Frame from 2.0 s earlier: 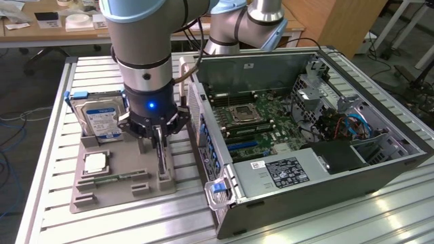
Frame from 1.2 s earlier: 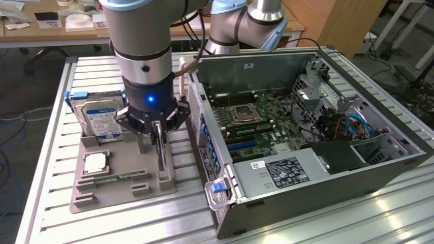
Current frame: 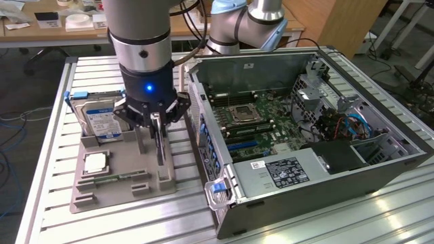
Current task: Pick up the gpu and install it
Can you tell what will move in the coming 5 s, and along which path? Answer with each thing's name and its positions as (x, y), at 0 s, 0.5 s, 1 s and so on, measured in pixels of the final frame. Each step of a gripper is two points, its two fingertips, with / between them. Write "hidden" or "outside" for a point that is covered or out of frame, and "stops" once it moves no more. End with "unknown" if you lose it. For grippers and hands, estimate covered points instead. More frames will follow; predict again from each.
graphics card: (158, 138) (158, 135) (157, 131) (157, 128) (156, 125) (156, 123) (156, 120) (155, 118) (155, 115) (155, 112) (155, 109)
gripper: (162, 134)/(154, 136) (162, 132)/(153, 133) (162, 129)/(153, 130) (162, 126)/(152, 127) (161, 123)/(152, 124) (161, 121)/(152, 122) (161, 119)/(151, 120) (161, 117)/(151, 118) (160, 114)/(151, 115) (160, 112)/(150, 113) (160, 109)/(150, 110)

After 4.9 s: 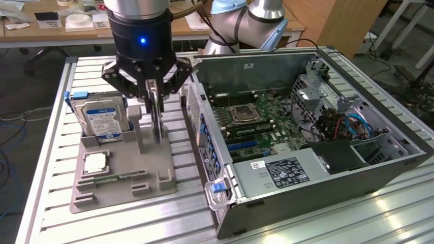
graphics card: (155, 110) (154, 107) (154, 104) (154, 102) (154, 101) (154, 100) (153, 94) (152, 89) (152, 85) stops
gripper: (160, 109)/(150, 111) (159, 107)/(150, 108) (159, 104)/(149, 105) (159, 102)/(149, 103) (159, 102)/(149, 103) (159, 100)/(149, 101) (158, 95)/(148, 96) (158, 91)/(147, 92) stops

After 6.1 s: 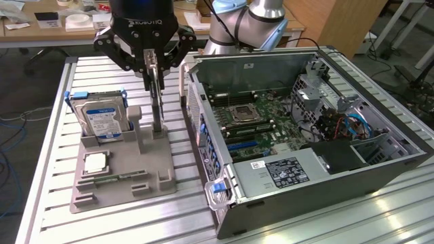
graphics card: (154, 83) (157, 83) (161, 83) (165, 82) (170, 82) (176, 81) (181, 81) (186, 80) (191, 80) (196, 80) (201, 79)
gripper: (160, 87)/(149, 88) (162, 87)/(152, 88) (166, 86)/(155, 87) (170, 86)/(160, 87) (175, 85)/(165, 86) (180, 85)/(170, 86) (185, 84)/(175, 85) (190, 83)/(180, 84) (195, 83)/(185, 84) (200, 82)/(190, 83) (204, 82)/(194, 82)

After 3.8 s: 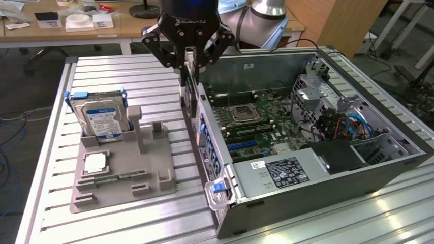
graphics card: (189, 80) (194, 80) (199, 79) (204, 78) (209, 78) (214, 77) (219, 77) (223, 77) (229, 76) (233, 75) (238, 75)
gripper: (193, 83)/(183, 84) (198, 82)/(188, 83) (203, 82)/(193, 83) (207, 81)/(197, 82) (212, 80)/(202, 81) (217, 80)/(207, 80) (221, 79)/(212, 80) (226, 78)/(217, 79) (231, 77)/(222, 78) (235, 77)/(226, 77) (240, 76)/(231, 77)

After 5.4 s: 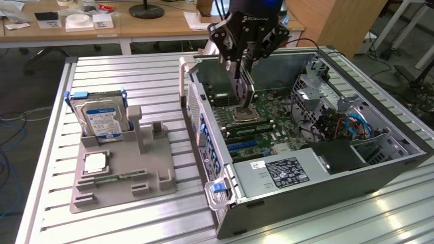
graphics card: (242, 75) (246, 74) (250, 74) (254, 73) (259, 73) (263, 72) (266, 71) (268, 71) (268, 71) (272, 71) (276, 71)
gripper: (244, 75)/(235, 76) (248, 75)/(239, 75) (251, 74)/(243, 75) (256, 73)/(247, 74) (261, 72)/(253, 73) (265, 72)/(257, 72) (269, 71)/(261, 72) (271, 71)/(263, 72) (271, 71)/(263, 72) (271, 71)/(263, 71) (276, 70)/(268, 71)

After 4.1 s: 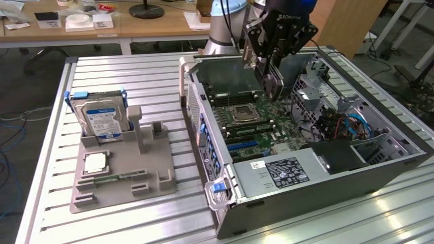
graphics card: (269, 71) (273, 71) (276, 71) (280, 71) (284, 70) (286, 70) (288, 69) (290, 69) (292, 69) stops
gripper: (271, 71)/(263, 72) (272, 71)/(264, 71) (277, 70)/(269, 71) (283, 70)/(275, 70) (288, 69)/(281, 70) (290, 69)/(283, 70) (294, 69)/(287, 69) (295, 69)/(288, 69) (295, 69)/(288, 69) (297, 69)/(289, 69) (300, 68)/(293, 69)

